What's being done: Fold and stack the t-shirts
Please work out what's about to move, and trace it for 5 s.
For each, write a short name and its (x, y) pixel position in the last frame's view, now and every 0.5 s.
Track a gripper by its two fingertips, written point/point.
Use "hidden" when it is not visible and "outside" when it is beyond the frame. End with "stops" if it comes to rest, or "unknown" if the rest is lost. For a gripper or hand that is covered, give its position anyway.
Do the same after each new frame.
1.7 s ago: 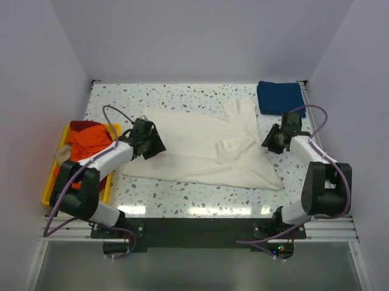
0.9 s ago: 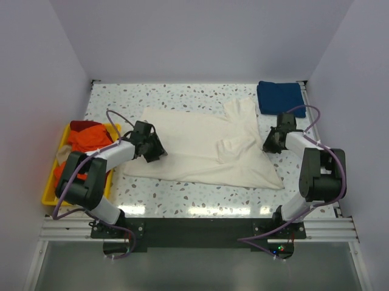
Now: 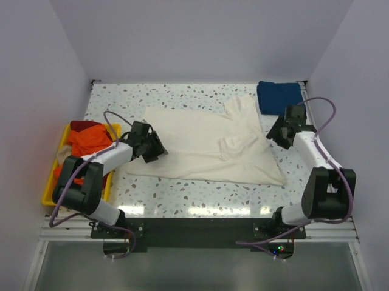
cream t-shirt: (207, 144) (207, 144) (207, 144) (207, 144) (207, 144) (207, 144) (206, 130) (197, 109) (202, 108) (202, 75) (203, 102)
robot's left gripper: (158, 158)/(167, 153) (140, 171)/(152, 163) (133, 177)/(144, 168) (132, 175)/(140, 168) (131, 174)/(140, 167) (135, 169)/(135, 169) (134, 130)/(134, 130) (113, 77)/(113, 77) (112, 57)/(112, 57) (121, 31)/(121, 31) (127, 97)/(127, 97)
robot's right gripper: (269, 138)/(278, 143) (263, 166)/(272, 175) (261, 177)/(269, 186) (265, 181)/(273, 190) (268, 176)/(274, 184) (269, 175)/(269, 175) (274, 142)/(274, 142) (292, 94)/(292, 94) (298, 72)/(298, 72) (283, 34)/(283, 34) (273, 99)/(273, 99)

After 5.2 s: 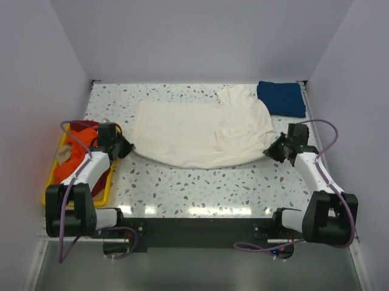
cream t-shirt: (204, 131) (204, 141) (204, 149) stops
robot's left gripper: (134, 147)/(134, 147) (127, 168)/(127, 168) (122, 178)/(127, 171) (125, 136)/(133, 127) (137, 111)/(145, 104) (138, 107)/(145, 102) (142, 113)/(147, 111) (141, 114)/(143, 113) (142, 113)/(142, 113) (144, 113)/(144, 113) (142, 109)/(142, 109)
robot's right gripper: (265, 152)/(265, 152) (272, 172)/(272, 173) (269, 178)/(278, 187) (267, 138)/(278, 147) (263, 118)/(272, 125) (247, 103)/(257, 107) (248, 100)/(257, 104) (246, 99)/(255, 103) (244, 100)/(253, 103) (249, 105)/(249, 105) (254, 96)/(254, 96)

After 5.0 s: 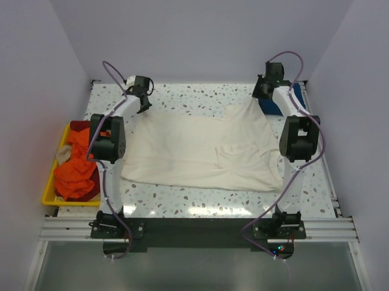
cream t-shirt: (204, 149) (203, 147) (202, 152) (202, 158) stops
robot's left gripper: (142, 109)/(142, 109) (139, 109)/(139, 109) (135, 115)/(135, 115) (132, 126)/(132, 126) (132, 135)/(132, 135) (131, 139)/(131, 139) (130, 137)/(135, 133) (152, 137)/(157, 135) (156, 136)/(161, 135) stops
robot's right gripper: (254, 96)/(254, 96) (260, 106)/(260, 106) (266, 125)/(266, 125) (268, 136)/(268, 136) (268, 148)/(268, 148) (265, 156)/(266, 156) (260, 153)/(268, 157) (244, 141)/(253, 144) (234, 138)/(244, 139) (235, 141)/(236, 141) (238, 144)/(238, 144)

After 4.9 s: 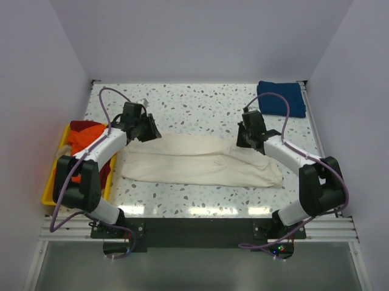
robot's left gripper: (156, 138)/(161, 136) (157, 138)/(161, 137) (158, 139)/(163, 138) (166, 143)/(171, 142) (204, 161)/(211, 163) (228, 163)/(237, 168) (227, 165)/(235, 171) (226, 165)/(233, 170) (228, 167)/(229, 168) (225, 170)/(225, 170) (220, 169)/(220, 169)
robot's right gripper: (238, 142)/(238, 142) (234, 160)/(234, 160) (230, 167)/(231, 168) (226, 169)/(229, 169) (250, 158)/(256, 160) (267, 159)/(273, 163) (265, 163)/(271, 166) (265, 163)/(270, 166) (265, 164)/(270, 167) stops

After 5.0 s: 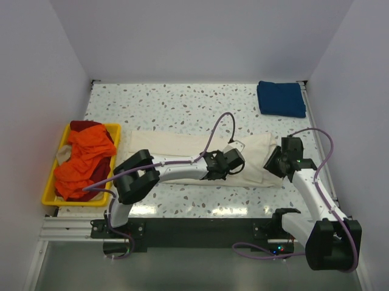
robot's left gripper: (220, 170)/(220, 170) (215, 170)/(215, 170) (211, 165)/(212, 165) (192, 135)/(193, 135) (184, 138)/(185, 138) (180, 142)/(181, 142) (180, 141)/(181, 141) (179, 140)/(182, 139) (178, 131)/(181, 130) (175, 141)/(178, 140) (172, 146)/(176, 146)
robot's right gripper: (265, 167)/(269, 170) (262, 173)/(267, 177) (264, 177)/(268, 181) (268, 142)/(274, 147) (267, 134)/(273, 137) (271, 140)/(271, 140) (277, 140)/(277, 140) (275, 143)/(281, 147) (270, 131)/(275, 135) (263, 153)/(266, 155) (263, 150)/(266, 152)

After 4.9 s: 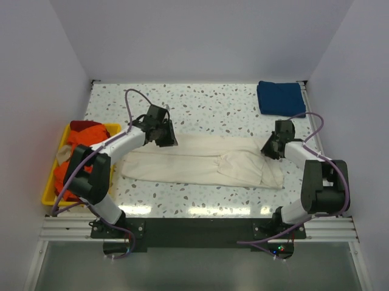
cream t-shirt: (202, 159) (202, 159) (202, 160) (197, 160) (194, 159) (197, 153) (197, 153) (199, 152) (205, 147) stops
robot's left gripper: (173, 145)/(177, 144) (169, 167)/(172, 167) (174, 170)/(177, 170) (188, 177)/(191, 177) (207, 178)/(211, 179) (219, 159)/(221, 159) (205, 180)/(207, 181) (207, 186)/(209, 187) (221, 177)/(222, 177) (206, 161)/(209, 161) (193, 181)/(198, 183)
robot's right gripper: (262, 152)/(265, 153) (256, 145)/(259, 147) (249, 167)/(252, 168) (239, 140)/(242, 142) (214, 111)/(219, 112) (207, 105)/(218, 106) (219, 109)/(226, 110) (219, 111)/(222, 112) (215, 103)/(221, 104) (218, 102)/(226, 105) (228, 169)/(236, 173)

